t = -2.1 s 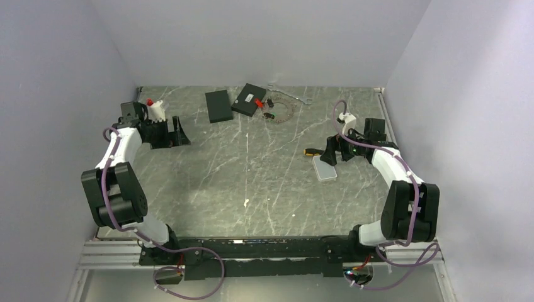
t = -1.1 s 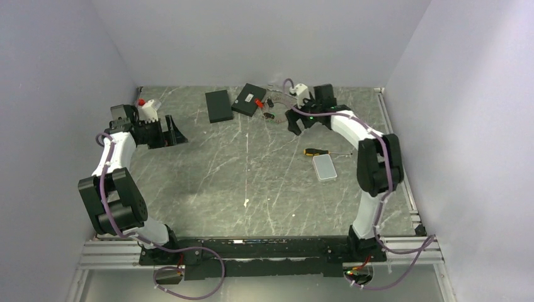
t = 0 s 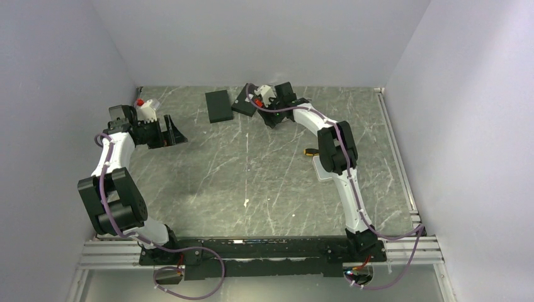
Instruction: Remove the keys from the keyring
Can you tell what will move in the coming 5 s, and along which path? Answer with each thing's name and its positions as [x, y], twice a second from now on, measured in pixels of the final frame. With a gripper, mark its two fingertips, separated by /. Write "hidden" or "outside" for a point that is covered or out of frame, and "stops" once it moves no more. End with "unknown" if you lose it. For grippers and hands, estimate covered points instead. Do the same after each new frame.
large metal keyring with tagged keys: [278, 110] [279, 114] [279, 115] [276, 126] [272, 142] [267, 158] [263, 158] [261, 164] [259, 164] stops
robot's left gripper: [171, 142]/[186, 140] [171, 142]/[186, 139] [172, 142]/[187, 140] [179, 133]/[192, 135] [222, 124]/[230, 136] [245, 142]/[249, 157] [252, 147]/[255, 160] [255, 146]/[256, 152] [256, 151]/[256, 151] stops
robot's right gripper: [267, 124]/[274, 116] [273, 124]/[273, 123] [276, 113]/[276, 113] [276, 110]/[276, 110] [268, 132]/[268, 131] [262, 142]/[262, 142] [261, 143]/[261, 143] [258, 148]/[258, 148] [258, 149]/[259, 147] [270, 157]/[277, 146] [267, 165]/[272, 151]

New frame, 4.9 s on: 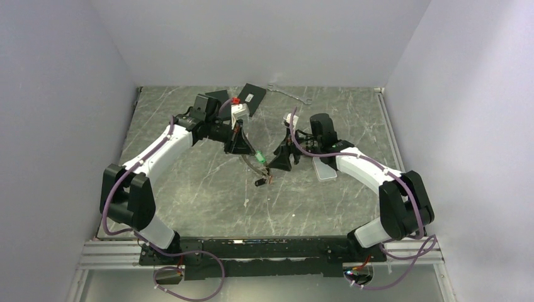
large metal keyring with tagged keys: [255, 164] [257, 162] [255, 154] [259, 140] [261, 129] [253, 137] [243, 145] [254, 143] [250, 168] [254, 171] [255, 162]
robot's left gripper: [255, 153]/[255, 153] [258, 149]/[258, 149] [254, 137]/[256, 142] [230, 129]/[235, 135] [250, 134]/[250, 140] [249, 121]/[249, 121] [231, 141]/[231, 143] [234, 135]/[234, 137] [242, 161]/[242, 162] [245, 164]/[245, 165] [240, 145]/[243, 156]
robot's right gripper: [268, 165]/[273, 153] [264, 166]/[270, 154] [265, 156]/[265, 155] [271, 141]/[271, 141] [271, 135]/[271, 135] [281, 134]/[281, 130] [292, 137]/[296, 134] [289, 142]/[293, 136] [278, 157]/[277, 145] [264, 167]/[263, 159] [265, 156]/[265, 156]

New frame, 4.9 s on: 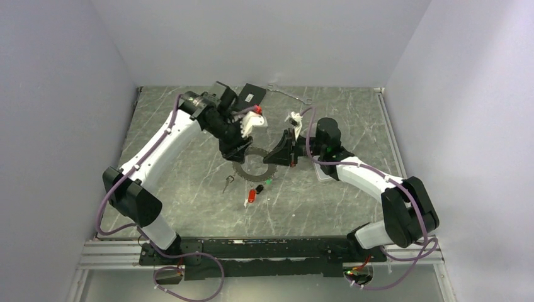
large metal keyring with tagged keys: [255, 166] [259, 140] [260, 136] [257, 139] [260, 141] [259, 140] [263, 126] [274, 116] [285, 108] stops
robot's left gripper: [243, 153]/[244, 162] [227, 128]/[232, 136] [239, 129]/[240, 134] [246, 136]/[246, 136] [248, 135]/[248, 136] [249, 136]/[249, 137] [245, 122]/[247, 128] [244, 118]/[248, 127] [271, 134]/[274, 142] [278, 131]/[282, 139] [278, 131]/[283, 139]
robot's right gripper: [263, 160]/[263, 159] [269, 137]/[269, 137] [270, 132]/[270, 131] [269, 134]/[269, 134] [268, 147]/[268, 140] [266, 151]/[266, 150] [266, 140]/[267, 140] [279, 117]/[279, 117] [285, 117]/[285, 118] stops

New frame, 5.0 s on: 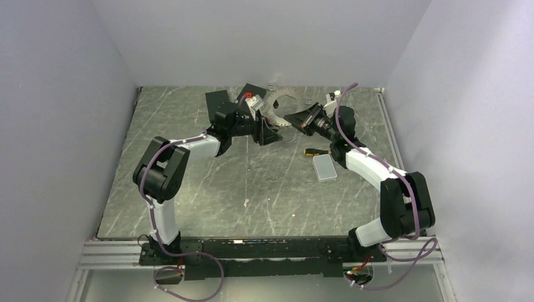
large metal keyring with tagged keys: [283, 108] [283, 108] [284, 108] [288, 106] [292, 105] [290, 106] [288, 107] [286, 108] [283, 110] [280, 117] [283, 121]
robot's left gripper: [278, 131]/[283, 138] [282, 130]/[284, 135] [284, 131]/[286, 137] [270, 136]/[275, 142] [279, 140]/[284, 149] [281, 132]/[286, 141] [281, 130]/[287, 140] [284, 133]/[285, 136] [279, 138]/[279, 138] [271, 148]/[271, 148] [272, 148]/[272, 148]
robot's right gripper: [285, 116]/[286, 117] [285, 116]/[286, 117] [285, 116]/[286, 116] [289, 114]/[289, 114] [292, 114]/[292, 114] [290, 115]/[290, 115] [286, 116]/[286, 117] [285, 117]/[285, 117] [284, 119]/[284, 119] [281, 126]/[281, 127] [284, 128]/[285, 128]

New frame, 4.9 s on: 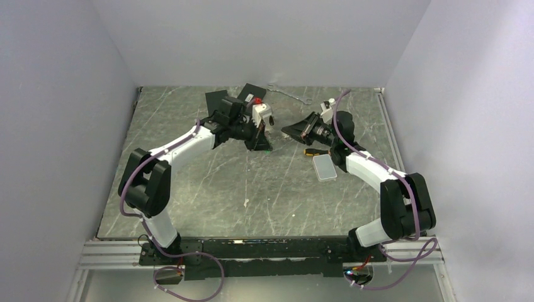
large metal keyring with tagged keys: [281, 122] [299, 110] [303, 97] [305, 96] [305, 94] [302, 94] [299, 101] [295, 107] [285, 125] [268, 160] [257, 177]
robot's left gripper: [272, 148]/[272, 148] [270, 143]/[275, 149] [232, 119]/[245, 131] [265, 117]/[273, 138] [289, 118]/[295, 134] [295, 114]/[299, 123] [298, 118]/[298, 118] [290, 127]/[290, 127] [277, 139]/[277, 139] [266, 151]/[266, 151] [252, 161]/[252, 161]
robot's right gripper: [284, 129]/[284, 129] [295, 119]/[295, 119] [301, 105]/[301, 106] [303, 103]/[303, 104] [302, 102]/[302, 103] [300, 101]/[300, 102] [300, 100]/[300, 101] [300, 107]/[300, 107] [287, 125]/[288, 126] [286, 139]/[289, 142] [283, 154]/[288, 158]

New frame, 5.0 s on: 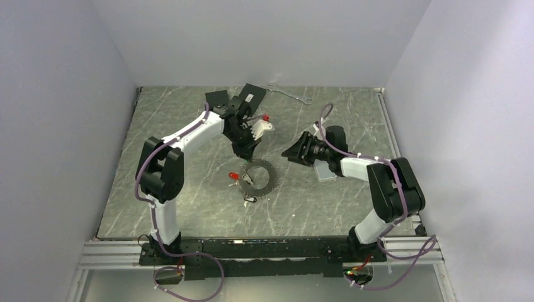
robot's left gripper: [252, 161]/[252, 161] [254, 156]/[254, 156] [253, 161]/[253, 161] [249, 160]/[249, 160] [255, 159]/[255, 159] [260, 160]/[260, 160] [264, 161]/[264, 161] stops
robot's right gripper: [283, 153]/[288, 158] [290, 125]/[303, 121] [304, 106]/[319, 101] [287, 135]/[295, 121] [279, 158]/[280, 146] [272, 163]/[272, 153] [267, 166]/[267, 159] [266, 170]/[265, 165] [266, 174]/[263, 164] [265, 177]/[262, 166] [263, 189]/[256, 172]

